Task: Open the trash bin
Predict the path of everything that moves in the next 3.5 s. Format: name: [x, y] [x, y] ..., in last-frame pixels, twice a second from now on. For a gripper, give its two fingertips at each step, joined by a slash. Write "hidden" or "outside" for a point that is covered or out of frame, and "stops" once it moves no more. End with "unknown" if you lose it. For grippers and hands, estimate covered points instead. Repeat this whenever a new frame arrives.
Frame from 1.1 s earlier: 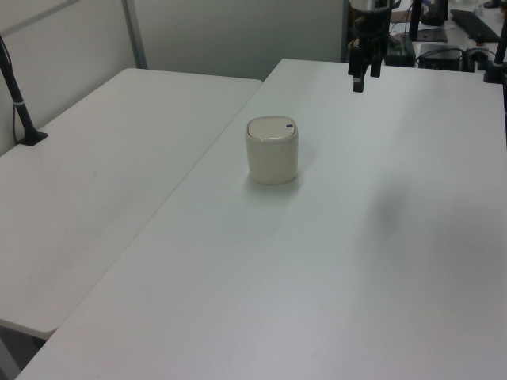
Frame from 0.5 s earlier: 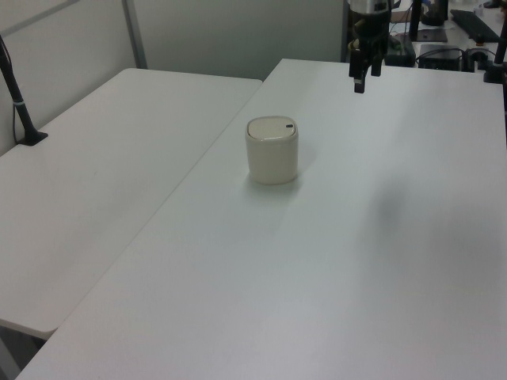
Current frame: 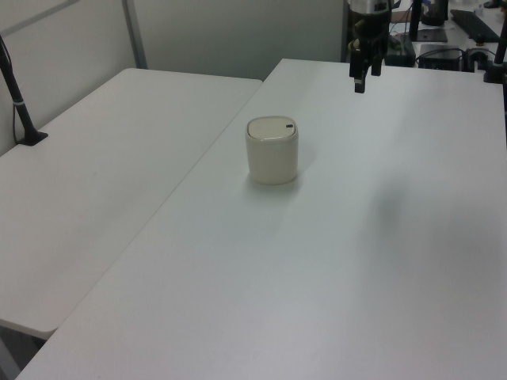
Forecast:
gripper: [375, 76]/[360, 92] [368, 79]/[357, 95] [326, 93]/[324, 95] [286, 114]/[286, 114] [282, 126]/[282, 126] [311, 105]/[308, 109] [368, 74]/[357, 88] [372, 76]/[358, 91]

